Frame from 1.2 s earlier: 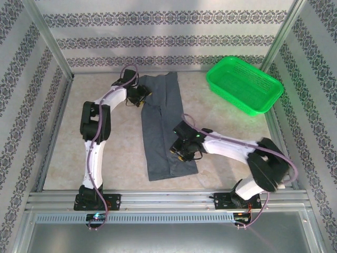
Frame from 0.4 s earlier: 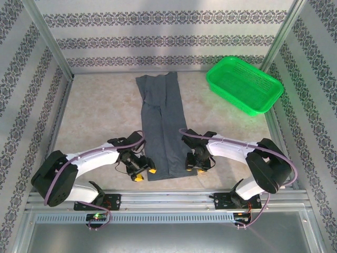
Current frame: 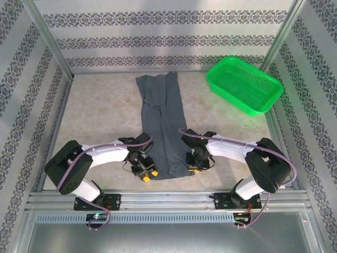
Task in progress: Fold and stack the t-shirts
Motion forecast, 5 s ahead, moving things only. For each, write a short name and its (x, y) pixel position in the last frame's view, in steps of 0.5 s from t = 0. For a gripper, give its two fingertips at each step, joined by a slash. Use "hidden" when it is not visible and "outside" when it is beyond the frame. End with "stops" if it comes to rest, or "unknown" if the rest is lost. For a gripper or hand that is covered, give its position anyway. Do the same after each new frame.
dark grey t-shirt: (164, 128) (162, 128) (161, 120) (161, 111) (160, 107) (160, 106) (160, 106) (162, 112) (161, 124) (161, 114) (162, 112)
robot's left gripper: (151, 178)/(156, 175) (149, 179)/(149, 179) (150, 157)/(150, 157) (146, 120)/(146, 119) (143, 105)/(145, 100) (136, 135)/(140, 127) (144, 138)/(145, 135) (143, 136)/(143, 136) (138, 139)/(138, 139) (141, 99)/(141, 99) (138, 105)/(141, 97)
robot's right gripper: (191, 170)/(194, 170) (186, 170)/(186, 171) (182, 158)/(182, 158) (177, 119)/(178, 119) (174, 102)/(179, 106) (182, 119)/(189, 125) (180, 130)/(183, 132) (181, 136)/(181, 137) (180, 145)/(180, 145) (179, 100)/(179, 100) (183, 91)/(189, 98)

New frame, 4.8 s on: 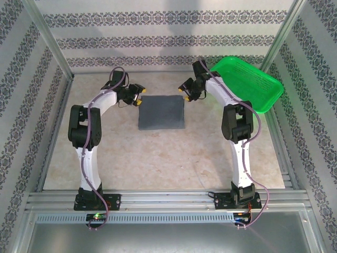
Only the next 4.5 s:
dark grey t-shirt: (162, 112) (162, 112) (161, 109) (136, 101) (105, 93) (94, 91) stops
robot's left gripper: (141, 100)/(145, 92) (161, 133)/(166, 123) (169, 126)/(170, 120) (150, 113)/(150, 113) (102, 102)/(102, 102) (97, 103)/(97, 101) (91, 107)/(100, 92) (86, 136)/(106, 131) (89, 125)/(107, 121) (95, 117)/(112, 115)
robot's right gripper: (180, 91)/(185, 97) (185, 107)/(191, 113) (191, 118)/(196, 125) (192, 119)/(198, 126) (186, 117)/(191, 124) (177, 106)/(181, 112) (195, 96)/(204, 107) (223, 121)/(242, 125) (224, 118)/(242, 121) (222, 116)/(240, 117)

